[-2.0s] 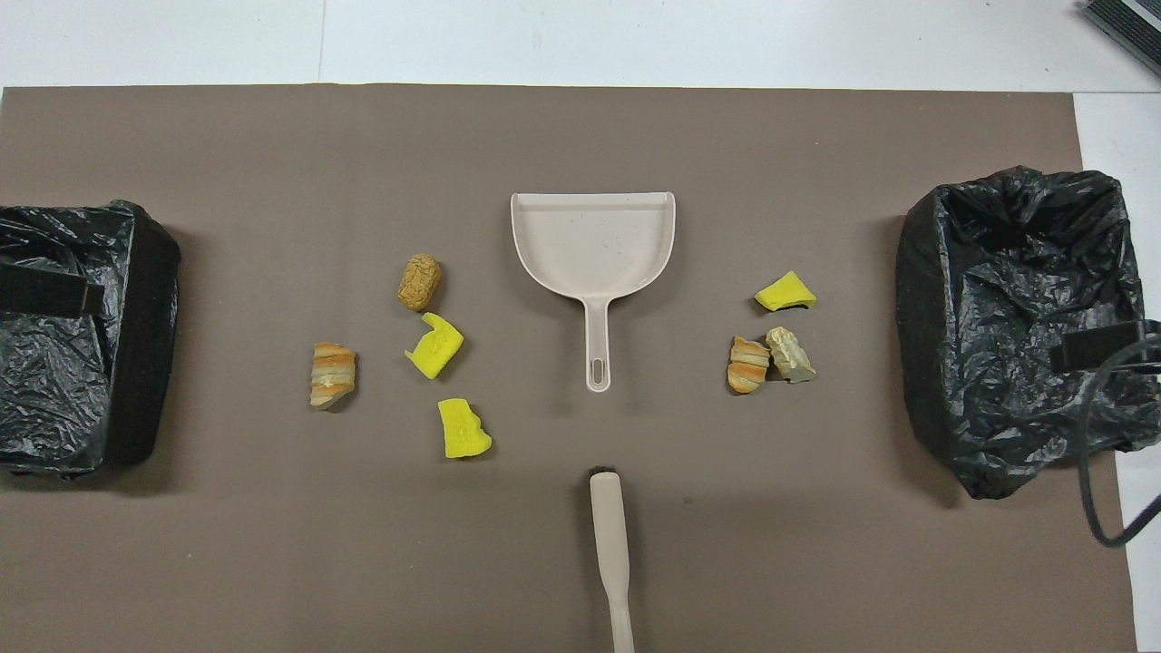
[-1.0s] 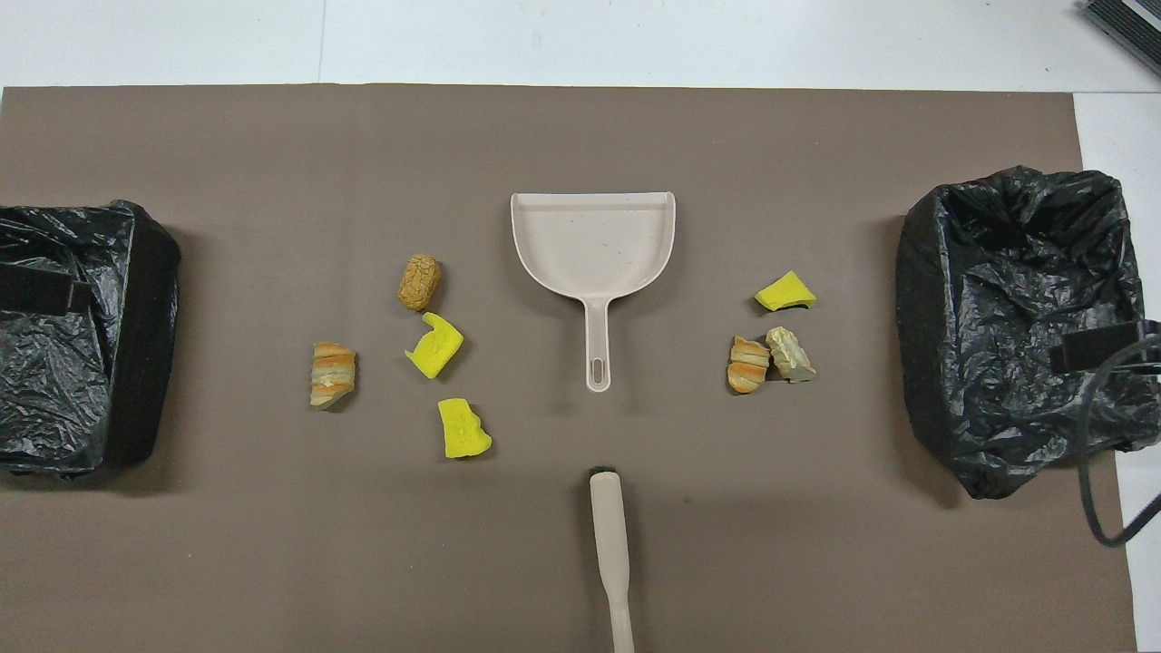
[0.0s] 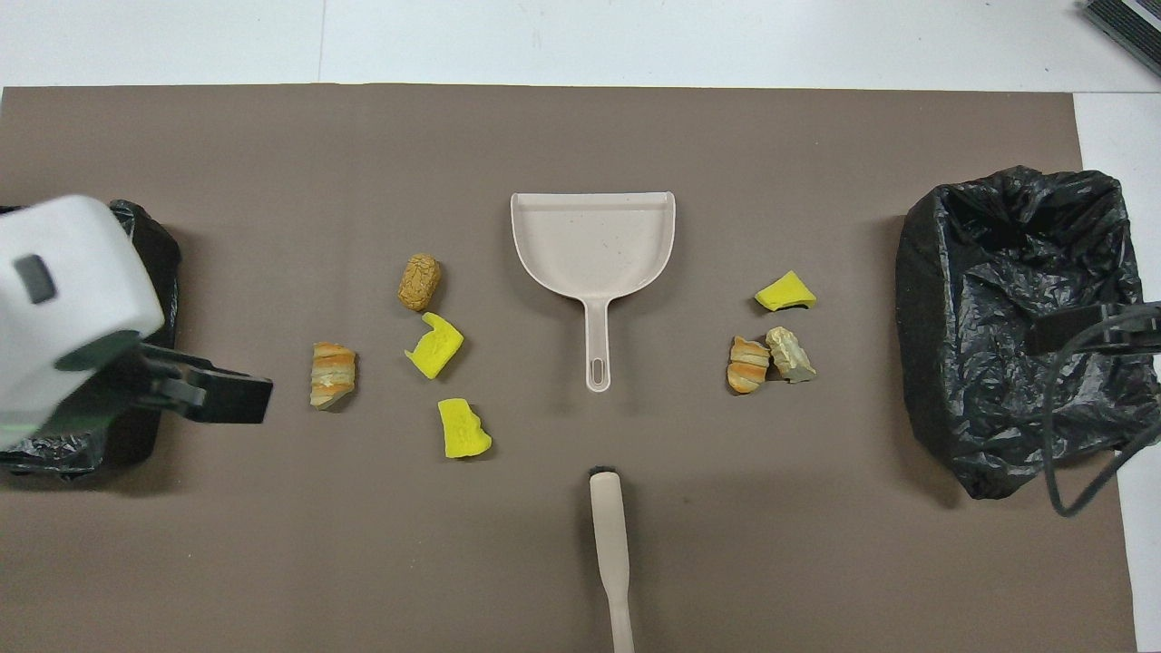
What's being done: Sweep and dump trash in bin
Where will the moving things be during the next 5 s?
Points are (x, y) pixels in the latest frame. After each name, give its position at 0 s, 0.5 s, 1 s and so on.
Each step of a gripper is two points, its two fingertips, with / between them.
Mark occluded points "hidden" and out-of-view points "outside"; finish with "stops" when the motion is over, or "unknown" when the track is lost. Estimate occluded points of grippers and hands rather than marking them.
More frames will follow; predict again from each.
beige dustpan: (593, 254) (593, 254) (593, 254) (593, 254) (593, 254) (593, 254) (593, 254) (593, 254) (573, 240) (626, 245) (621, 323)
beige hand brush: (613, 566) (613, 566) (613, 566) (613, 566) (613, 566) (613, 566) (616, 560) (554, 539) (480, 473) (377, 402) (284, 386)
robot's left gripper: (255, 388)/(144, 358) (469, 520)/(365, 497) (597, 587)/(507, 579) (637, 625)/(560, 618) (648, 631)/(577, 624) (644, 639)/(599, 634) (630, 633)/(611, 632) (555, 619)/(535, 617) (485, 538)/(465, 536) (379, 461)/(358, 459) (291, 433)/(269, 435)
robot's right gripper: (1136, 341)/(1032, 341) (1050, 301)/(952, 304) (896, 268)/(811, 265) (789, 258)/(713, 257) (702, 294)/(628, 297) (640, 330)/(572, 333) (638, 345)/(574, 348) (612, 352)/(589, 353) (623, 334)/(602, 341) (734, 325)/(715, 342) (732, 370)/(723, 392)

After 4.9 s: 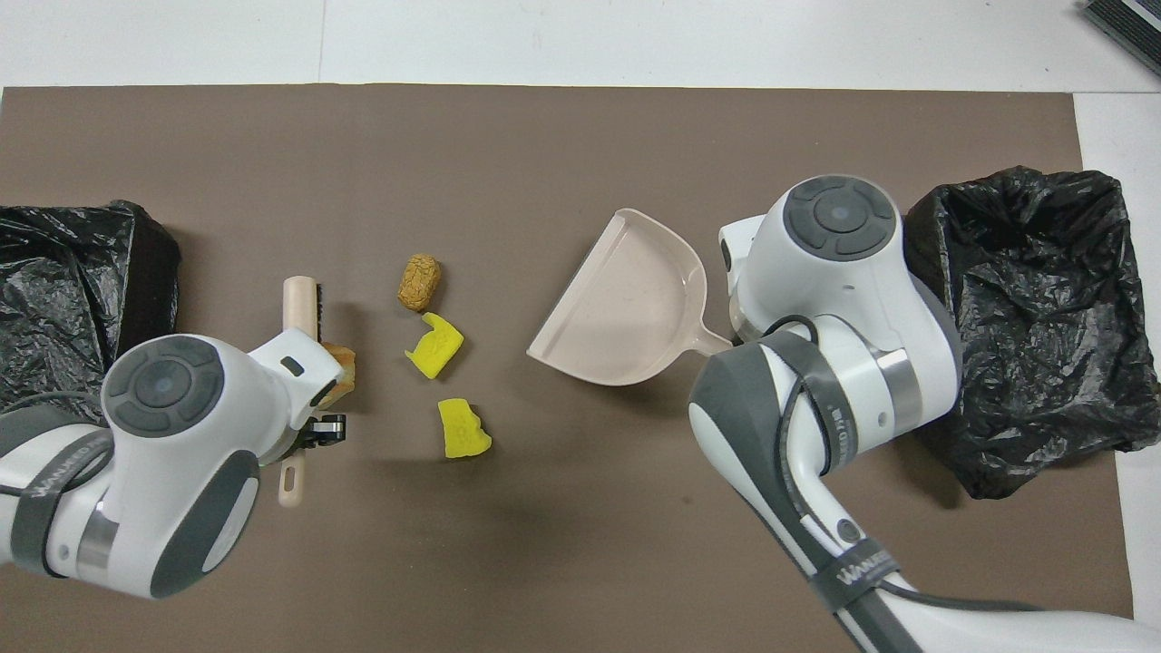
beige dustpan: (633, 307) (581, 373) (574, 382) (602, 374) (593, 374) (591, 374) (589, 373) (586, 372) stops
beige hand brush: (297, 381) (249, 403) (311, 436) (390, 442) (461, 438) (510, 427) (529, 402) (424, 316) (375, 300) (423, 340) (490, 388)
brown bread nugget: (419, 281) (419, 281) (419, 281) (419, 281) (419, 281) (419, 281) (419, 281) (419, 281) (419, 281) (474, 318) (538, 351)
notched yellow sponge piece: (434, 345) (434, 345) (436, 344) (456, 336) (504, 319) (516, 336) (524, 348) (523, 348) (517, 340) (517, 337) (569, 342)
oblong yellow sponge piece: (463, 428) (462, 428) (464, 427) (487, 421) (507, 423) (553, 425) (587, 426) (578, 425) (570, 419) stops
striped croissant piece: (332, 374) (332, 374) (348, 374) (421, 377) (492, 371) (539, 376) (573, 379) (565, 381) (557, 375) (555, 374) (595, 387)
robot's left gripper: (308, 435)/(286, 437) (265, 455)/(244, 459) (327, 488)/(307, 491) (413, 487)/(394, 491) (480, 487)/(462, 490) (540, 496)/(520, 496) (547, 460)/(527, 460) (441, 370)/(422, 371) (358, 341)/(340, 339) (406, 390)/(388, 383) (487, 441)/(469, 436)
robot's right gripper: (747, 357)/(736, 378) (696, 397)/(690, 419) (687, 399)/(681, 421) (721, 371)/(718, 394) (707, 381)/(703, 404) (705, 383)/(701, 406) (704, 384)/(700, 407) (702, 386)/(697, 409) (693, 386)/(687, 408) stops

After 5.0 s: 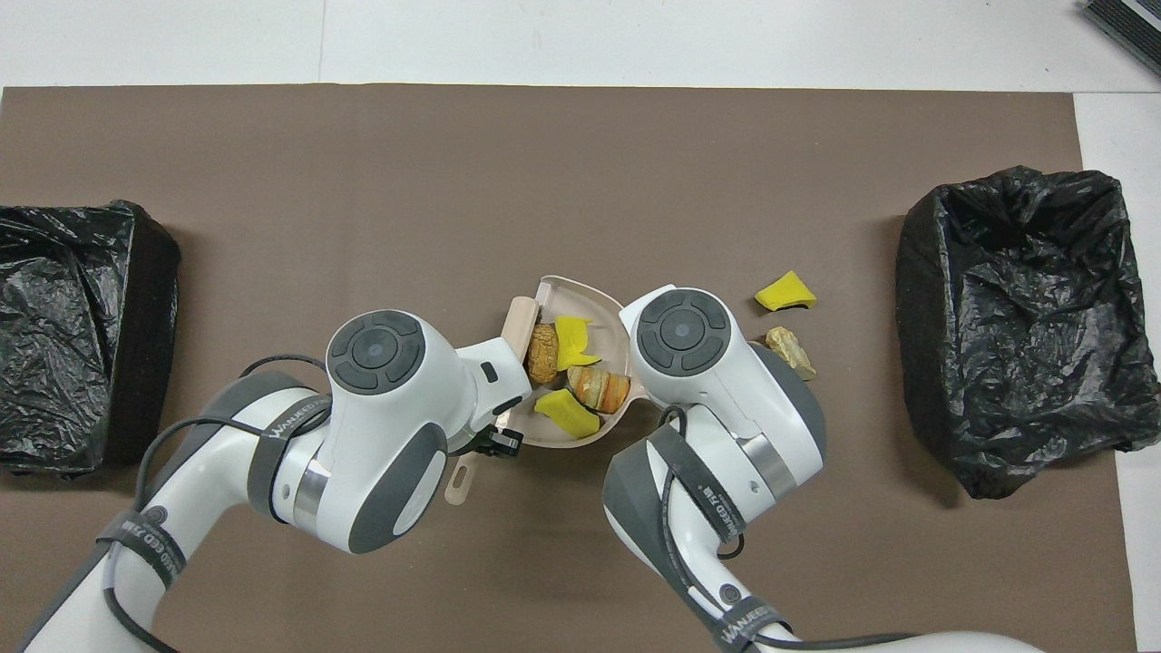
beige dustpan: (580, 366) (584, 365) (584, 354) (658, 294) (803, 247) (1003, 266) (1098, 308) (1104, 329) (1118, 328) (1134, 322) (1141, 321)
beige hand brush: (495, 392) (465, 393) (454, 403) (478, 435) (518, 481) (553, 532) (562, 558) stops
brown bread nugget: (542, 354) (544, 345) (542, 330) (614, 267) (756, 217) (957, 240) (1019, 286) (989, 310) (977, 315) stops
notched yellow sponge piece: (573, 343) (578, 338) (579, 325) (651, 263) (796, 214) (1001, 232) (1082, 270) (1060, 292) (1043, 297) (1035, 296) (1014, 289)
oblong yellow sponge piece: (568, 414) (576, 412) (575, 399) (643, 345) (782, 304) (990, 326) (1092, 362) (1083, 379) (1044, 393) (1029, 399) (1009, 389)
striped croissant piece: (599, 388) (605, 387) (604, 376) (675, 321) (818, 280) (1025, 298) (1118, 328) (1105, 342) (1066, 354) (1049, 356) (1023, 340)
robot's left gripper: (490, 443)/(472, 437) (470, 445)/(451, 442) (460, 453)/(440, 452) (484, 485)/(463, 485) (531, 532)/(511, 533) (575, 597)/(555, 599) (586, 628)/(566, 630) (581, 629)/(559, 631) (599, 591)/(528, 596) (526, 462)/(445, 457) (367, 357)/(270, 337)
robot's right gripper: (691, 387)/(685, 409) (698, 387)/(691, 408) (698, 376)/(691, 398) (737, 338)/(728, 360) (933, 293)/(922, 317) outside outside outside outside outside outside

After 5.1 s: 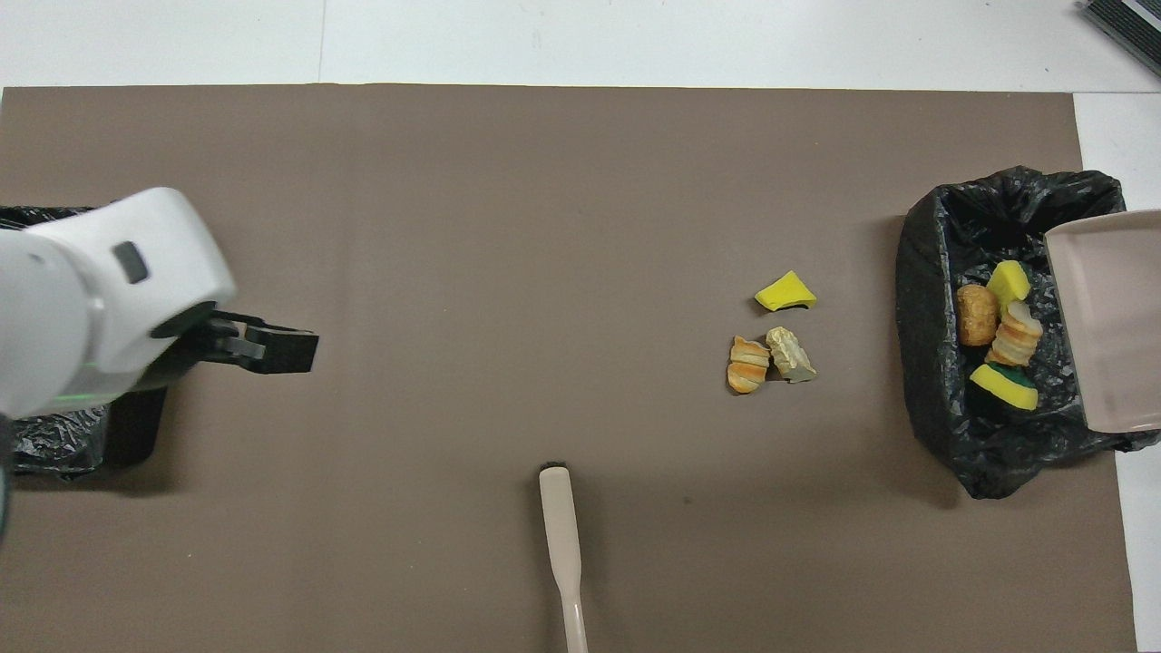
beige dustpan: (1143, 321) (1060, 295) (858, 237) (702, 208) (606, 211) (552, 233) (539, 254) stops
robot's left gripper: (309, 341)/(207, 318) (156, 318)/(39, 291) (141, 289)/(25, 262) (131, 298)/(13, 270) (131, 303)/(13, 275) (131, 305)/(12, 277) (134, 305)/(16, 276) (152, 284)/(35, 255) (344, 269)/(248, 243) (485, 286)/(406, 269) (551, 307)/(480, 296)
robot's right gripper: outside outside (1021, 301)/(999, 326) (745, 320)/(720, 326) (601, 326)/(577, 326) (562, 346)/(539, 346) (557, 362)/(533, 362) (596, 374)/(525, 377) (596, 520)/(519, 532) (610, 598)/(540, 620) (609, 608)/(544, 631)

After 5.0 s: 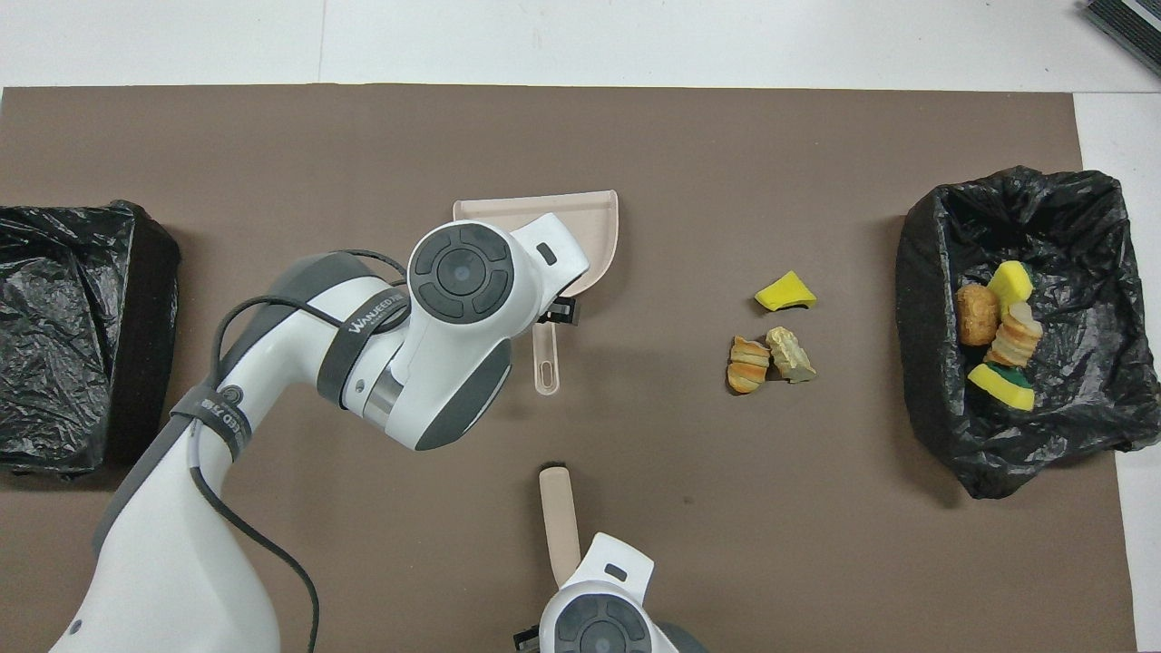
beige dustpan: (537, 254) (538, 254) (556, 252) (553, 252) (554, 275) (568, 317) (578, 333) (573, 338) stops
beige hand brush: (564, 564) (558, 566) (600, 543) (752, 468) (848, 406) (837, 395) (777, 405) (674, 425) (666, 405) (724, 356) (700, 353)
yellow sponge wedge: (786, 292) (786, 292) (786, 292) (786, 292) (786, 292) (781, 292) (749, 292) (657, 308) (653, 316) stops
small striped bread piece: (747, 365) (747, 365) (747, 365) (747, 365) (747, 365) (745, 366) (723, 380) (656, 418) (640, 435) stops
pale bread chunk: (789, 354) (789, 354) (789, 354) (789, 354) (789, 354) (784, 354) (746, 357) (651, 379) (641, 383) (660, 391) (652, 391)
robot's left gripper: (552, 308)/(482, 297) (573, 328)/(508, 318) (558, 330)/(527, 325) (541, 325)/(519, 318) (487, 331)/(472, 312) (494, 358)/(486, 336) (497, 368)/(490, 346) (492, 370)/(486, 348) stops
robot's right gripper: (608, 608)/(543, 631) (581, 617)/(563, 624) (614, 602)/(595, 609) (783, 524)/(762, 529) (887, 451)/(866, 455) (864, 438)/(844, 442) (794, 448)/(776, 451) (676, 478)/(659, 479) (668, 471)/(648, 473) (758, 395)/(738, 401) (725, 393)/(708, 399)

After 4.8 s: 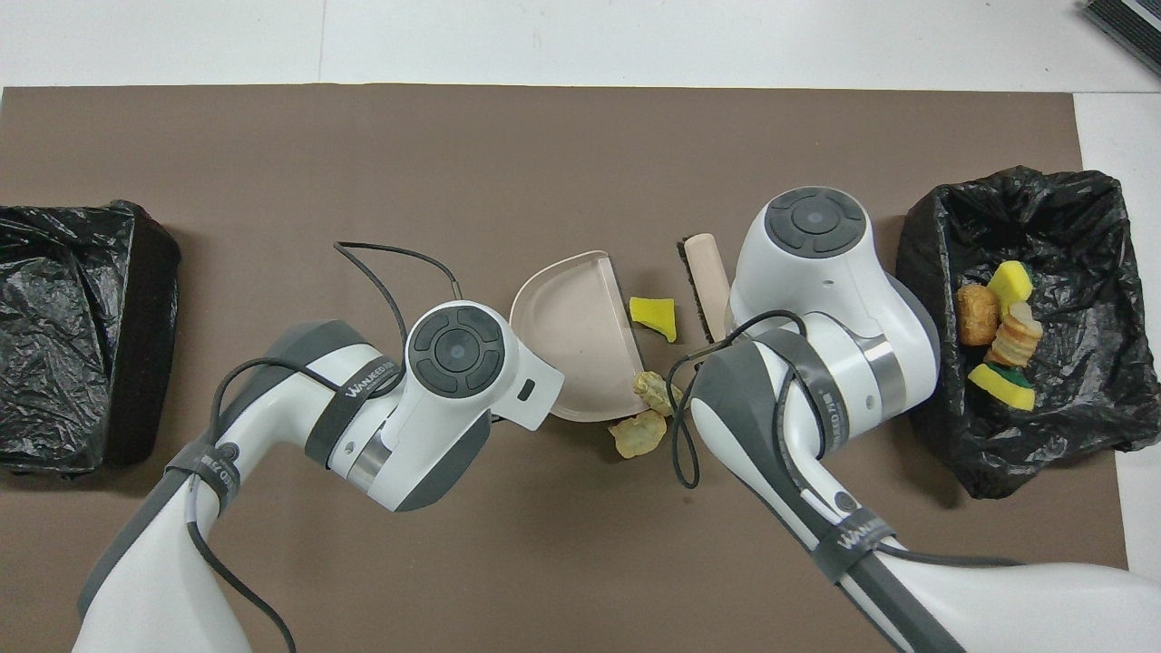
beige dustpan: (568, 341) (562, 339) (560, 338) (541, 333) (518, 359) (518, 382) (521, 390) (519, 372) stops
beige hand brush: (727, 336) (658, 378) (612, 396) (684, 425) (697, 455) (638, 478) (566, 481) (666, 428) (755, 370) (658, 409) (577, 437)
yellow sponge wedge: (653, 316) (626, 319) (576, 339) (672, 347) (682, 348) (682, 348) (682, 348) (682, 348) (682, 348) (609, 383) (528, 417)
small striped bread piece: (639, 434) (635, 434) hidden (629, 430) (629, 430) (604, 428) (502, 406) (497, 393) stops
pale bread chunk: (657, 392) (646, 390) hidden (629, 386) (628, 386) (605, 385) (540, 376) (534, 356) (533, 354) (529, 354) (519, 355)
robot's left gripper: (490, 375)/(484, 353) (485, 374)/(479, 352) (484, 374)/(478, 352) (457, 357)/(454, 334) (425, 362)/(426, 339) (426, 393)/(426, 369) (431, 409)/(429, 386) stops
robot's right gripper: (750, 381)/(732, 387) (677, 418)/(660, 424) (618, 440)/(599, 442) (709, 474)/(688, 478) (723, 513)/(704, 517) (647, 533)/(629, 536) (565, 532)/(546, 531) (684, 485)/(663, 489) (783, 407)/(765, 412) (659, 460)/(641, 465) (593, 485)/(575, 488)

